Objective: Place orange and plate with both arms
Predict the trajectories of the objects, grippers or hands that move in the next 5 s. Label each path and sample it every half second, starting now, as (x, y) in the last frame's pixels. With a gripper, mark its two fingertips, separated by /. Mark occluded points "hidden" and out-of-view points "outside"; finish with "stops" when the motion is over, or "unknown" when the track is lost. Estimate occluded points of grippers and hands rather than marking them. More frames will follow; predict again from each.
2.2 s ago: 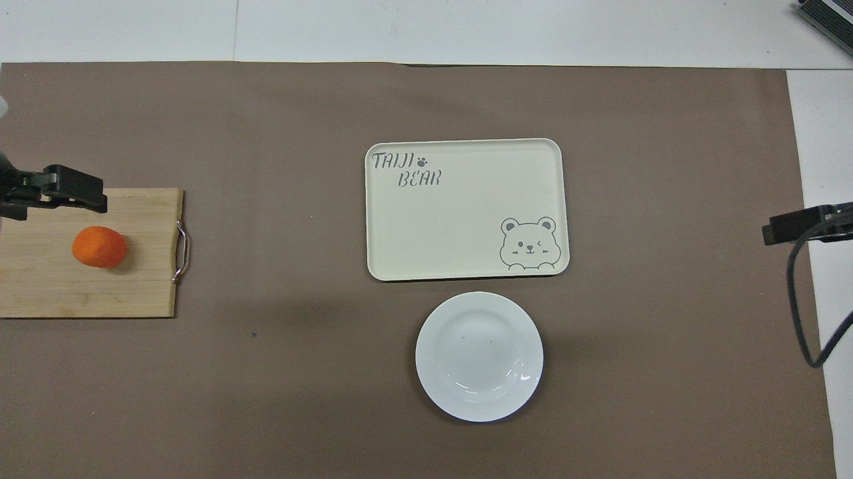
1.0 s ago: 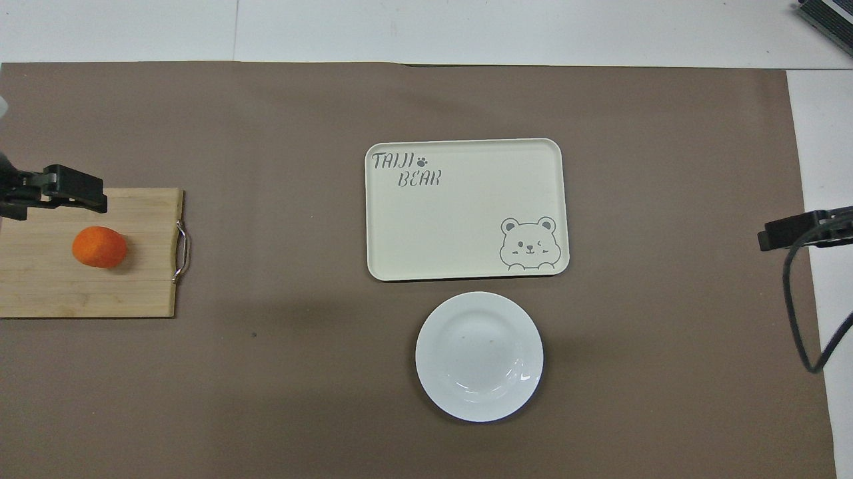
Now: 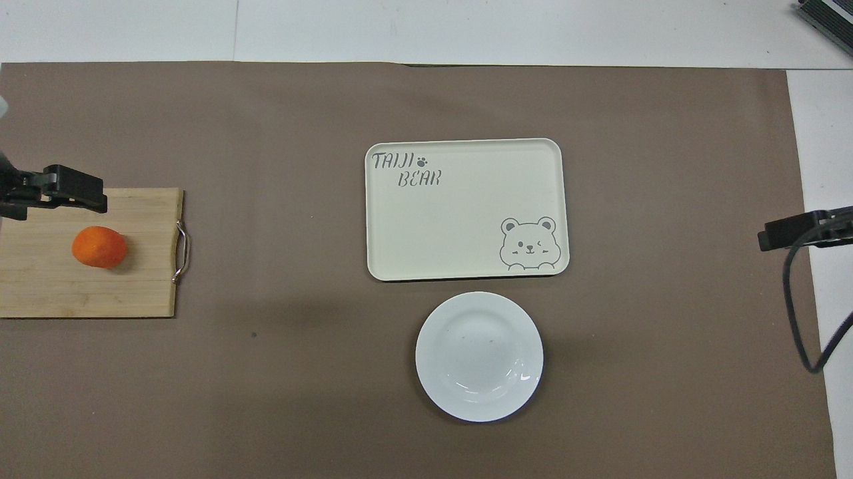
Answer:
robot's left gripper: (97, 203)/(20, 211) (97, 203)/(20, 211) (97, 203)/(20, 211) (97, 203)/(20, 211) (97, 203)/(20, 211) (97, 203)/(20, 211) (97, 203)/(20, 211) (97, 203)/(20, 211) (97, 203)/(20, 211) (92, 205)/(15, 211) (80, 208)/(12, 213)

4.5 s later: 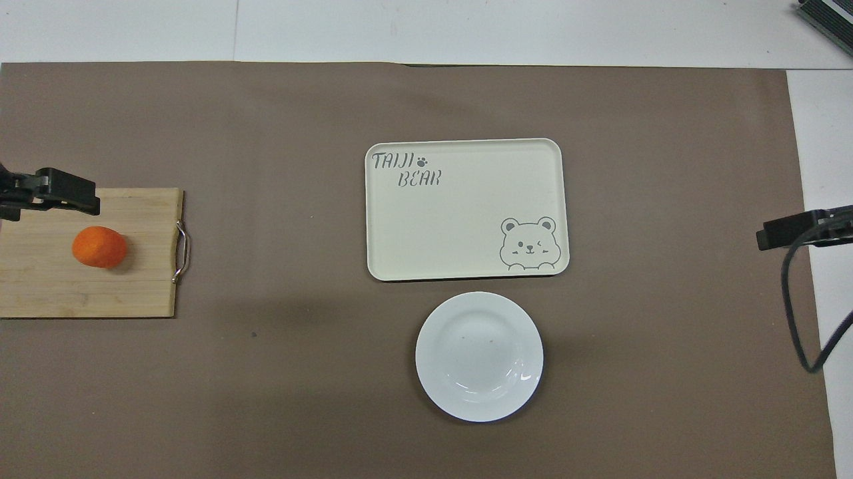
orange: (100, 247) (100, 247) (100, 247) (100, 247) (100, 247) (94, 240) (64, 211) (98, 202) (196, 226) (298, 266) (371, 307)
robot's left gripper: (89, 206)/(12, 212) (79, 209)/(12, 213) (81, 211)/(21, 215) (103, 225)/(49, 230) (122, 243)/(74, 248) (118, 238)/(77, 242) (80, 205)/(33, 209) (118, 199)/(64, 205) (216, 218)/(163, 216) (319, 265)/(273, 258) (406, 313)/(365, 303)

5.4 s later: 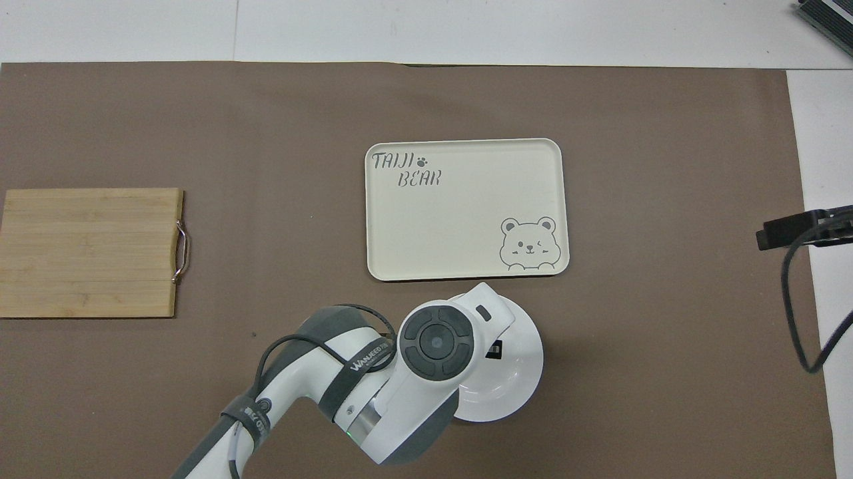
robot's left gripper: (476, 342)/(434, 338) (507, 353)/(467, 357) (484, 331)/(434, 347) (380, 250)/(328, 273) (263, 200)/(209, 214) (172, 189)/(113, 196) (108, 201)/(36, 206) (111, 229)/(35, 232) (106, 228)/(29, 232) stops
robot's right gripper: (844, 233)/(766, 239) (844, 233)/(766, 239) (844, 233)/(766, 239) (844, 231)/(767, 237) (779, 231)/(715, 235) (658, 249)/(616, 244) (580, 288)/(551, 285) (554, 319)/(533, 319) (535, 338)/(516, 335) (526, 345)/(511, 343) (520, 344)/(514, 343)

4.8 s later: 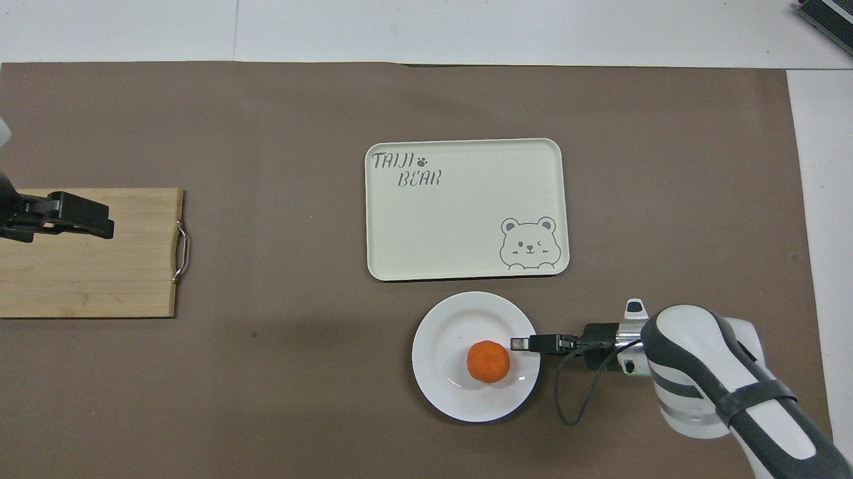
orange: (488, 362) (462, 341) (463, 295) (465, 243) (462, 175) (457, 168) (456, 184) stops
white plate: (476, 357) (469, 352) (473, 323) (474, 271) (467, 205) (462, 196) (462, 211) stops
robot's right gripper: (524, 345)/(512, 343) (516, 342)/(516, 342) (523, 312)/(522, 312) (525, 266)/(525, 266) (518, 195)/(518, 194) (510, 194)/(510, 193) (509, 208)/(508, 208) (519, 211)/(508, 206) (566, 194)/(540, 186) (628, 188)/(587, 171) (699, 209)/(645, 196)

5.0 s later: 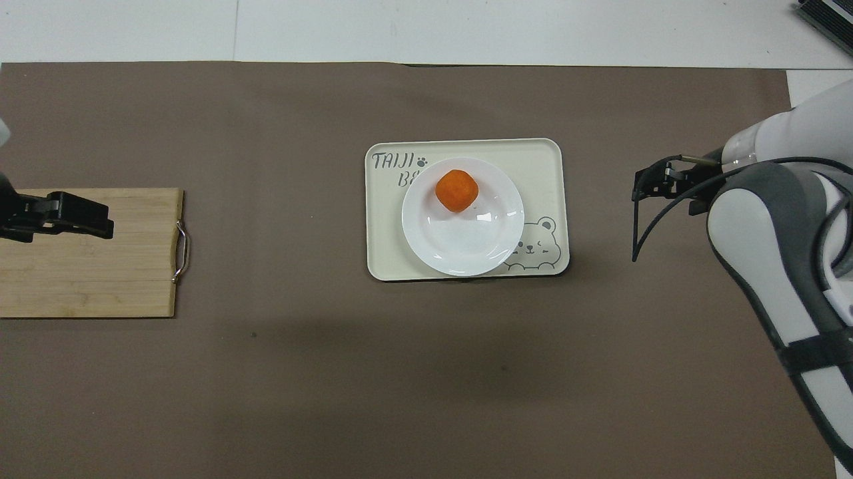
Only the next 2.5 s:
robot's right gripper: (693, 207)/(641, 195) (754, 226)/(695, 212) (809, 237)/(738, 230) (850, 228)/(769, 229) (831, 239)/(753, 240) (825, 248)/(748, 250)

